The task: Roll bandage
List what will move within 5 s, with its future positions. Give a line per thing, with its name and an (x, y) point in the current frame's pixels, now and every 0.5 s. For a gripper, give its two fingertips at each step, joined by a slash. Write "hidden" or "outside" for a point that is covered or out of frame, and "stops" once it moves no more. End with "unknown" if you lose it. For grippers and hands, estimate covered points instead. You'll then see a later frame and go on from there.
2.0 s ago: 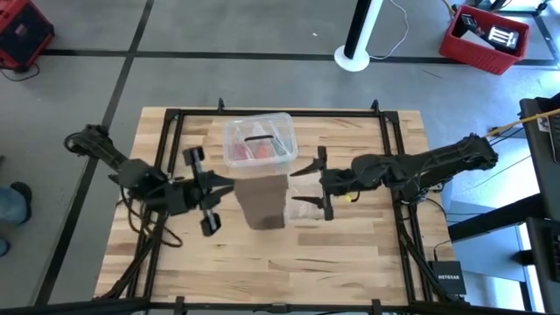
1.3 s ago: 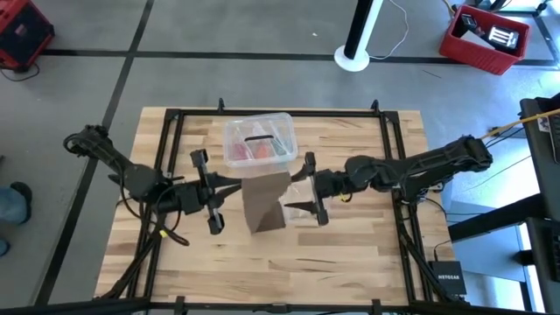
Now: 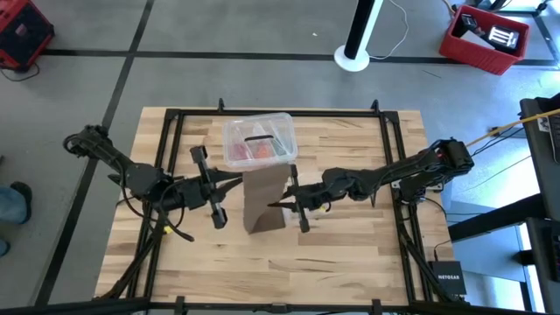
brown bandage: (264, 197) (261, 195) (263, 206) (267, 207) (266, 205) (263, 205) (263, 204) (263, 204) (263, 204) (261, 208) (265, 207)
robot's left gripper: (247, 174)/(247, 174) (233, 178)/(233, 178) (240, 212)/(240, 212) (247, 206)/(247, 206) (245, 192)/(245, 192) (245, 185)/(245, 185) (245, 184)/(245, 184) (245, 184)/(245, 184) (245, 184)/(245, 184) (238, 209)/(238, 209) (244, 232)/(244, 232)
robot's right gripper: (267, 203)/(267, 203) (273, 208)/(273, 207) (269, 184)/(269, 184) (269, 182)/(268, 178) (282, 188)/(280, 170) (299, 198)/(296, 181) (283, 207)/(279, 191) (278, 214)/(274, 196) (265, 220)/(260, 203) (262, 189)/(262, 188) (274, 158)/(274, 157)

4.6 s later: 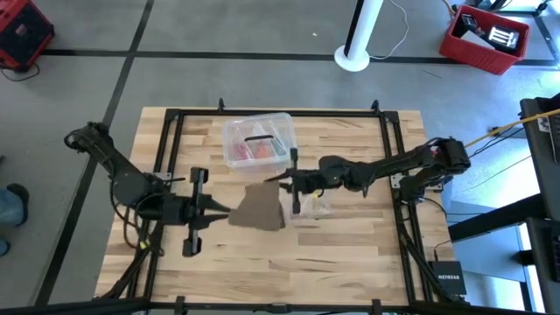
brown bandage: (260, 208) (267, 207) (265, 192) (264, 177) (255, 164) (255, 162) (258, 163) (251, 163) (253, 174) (253, 172) (258, 178)
robot's left gripper: (235, 215)/(235, 215) (247, 235)/(247, 235) (248, 205)/(248, 205) (235, 168)/(235, 168) (218, 142)/(218, 142) (219, 140)/(219, 140) (222, 144)/(222, 144) (229, 162)/(229, 162) stops
robot's right gripper: (265, 182)/(265, 181) (276, 156)/(276, 156) (282, 164)/(282, 163) (287, 195)/(287, 194) (280, 207)/(280, 207) (277, 207)/(278, 190) (275, 204)/(277, 181) (282, 212)/(280, 190) (275, 179)/(278, 159) (270, 170)/(271, 166) (292, 176)/(292, 176)

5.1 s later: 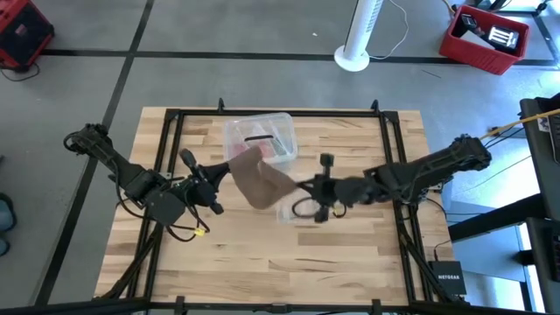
brown bandage: (259, 179) (255, 181) (249, 172) (250, 189) (253, 190) (257, 188) (262, 191) (263, 200) (263, 201) (264, 203) (265, 206)
robot's left gripper: (231, 163)/(231, 163) (230, 160)/(230, 160) (237, 165)/(237, 165) (244, 183)/(244, 183) (250, 184)/(250, 184) (257, 179)/(257, 179) (255, 189)/(255, 189) (251, 192)/(251, 192) (251, 191)/(251, 191) (251, 190)/(251, 190) (247, 215)/(247, 215)
robot's right gripper: (295, 185)/(296, 185) (301, 208)/(301, 199) (297, 208)/(295, 192) (287, 202)/(287, 186) (294, 211)/(292, 195) (289, 207)/(286, 191) (280, 205)/(279, 188) (286, 206)/(285, 189) (278, 214)/(276, 198) (267, 217)/(264, 204) (265, 183)/(265, 182)

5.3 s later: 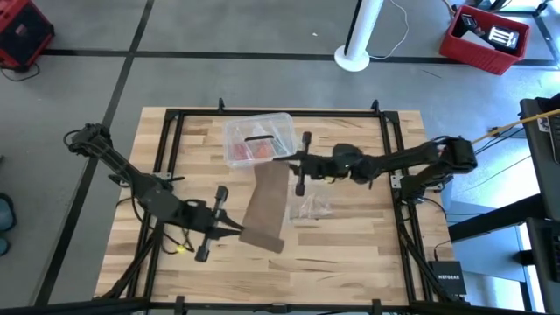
brown bandage: (266, 207) (264, 195) (261, 183) (259, 171) (261, 180) (263, 190) (265, 194) (262, 188) stops
robot's left gripper: (247, 233)/(247, 233) (246, 189)/(246, 189) (228, 146)/(228, 146) (228, 142)/(228, 142) (234, 152)/(234, 152) (246, 172)/(246, 172) (248, 180)/(248, 180) (245, 167)/(245, 167) (246, 164)/(246, 164) (244, 173)/(244, 173) (244, 172)/(244, 172)
robot's right gripper: (274, 158)/(274, 158) (294, 176)/(294, 175) (290, 202)/(290, 200) (279, 216)/(279, 199) (281, 226)/(279, 205) (297, 211)/(295, 191) (281, 197)/(280, 177) (284, 223)/(278, 203) (293, 203)/(291, 183) (286, 200)/(283, 181) (280, 207)/(276, 189)

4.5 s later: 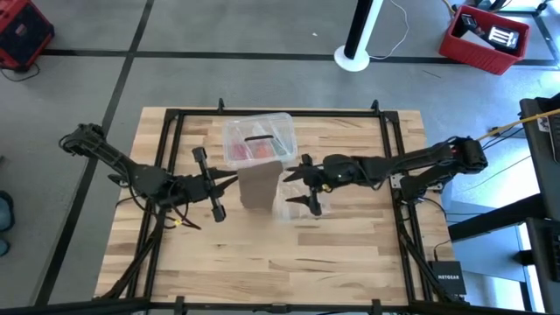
robot's left gripper: (244, 173)/(244, 173) (243, 171)/(243, 171) (243, 169)/(243, 169) (235, 166)/(235, 166) (240, 172)/(240, 172) stops
robot's right gripper: (285, 200)/(283, 182) (280, 209)/(276, 191) (272, 212)/(269, 196) (267, 205)/(267, 204) (268, 206)/(268, 205) (273, 202)/(272, 191) (300, 194)/(298, 180) (298, 197)/(296, 182) (296, 194)/(295, 180) (288, 204)/(287, 190) (277, 192)/(277, 178)

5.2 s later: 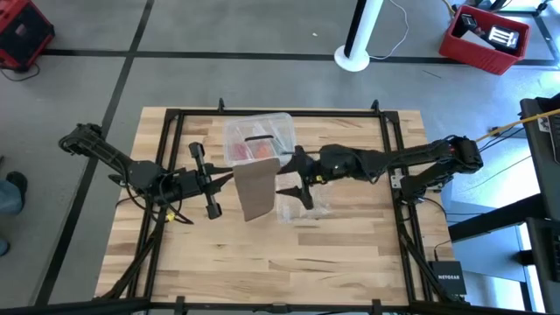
robot's left gripper: (241, 170)/(241, 170) (241, 169)/(241, 169) (241, 169)/(241, 169) (241, 170)/(241, 170) (237, 191)/(237, 191) (245, 224)/(245, 224) (246, 196)/(246, 196) (228, 152)/(228, 152) (229, 153)/(229, 153) (232, 159)/(232, 159) (232, 148)/(232, 148)
robot's right gripper: (275, 193)/(274, 175) (284, 207)/(281, 188) (279, 207)/(275, 191) (265, 206)/(263, 195) (264, 183)/(264, 182) (264, 155)/(264, 154) (275, 152)/(275, 152) (281, 213)/(281, 212) (277, 220)/(274, 201) (298, 213)/(294, 190) (287, 227)/(282, 203)

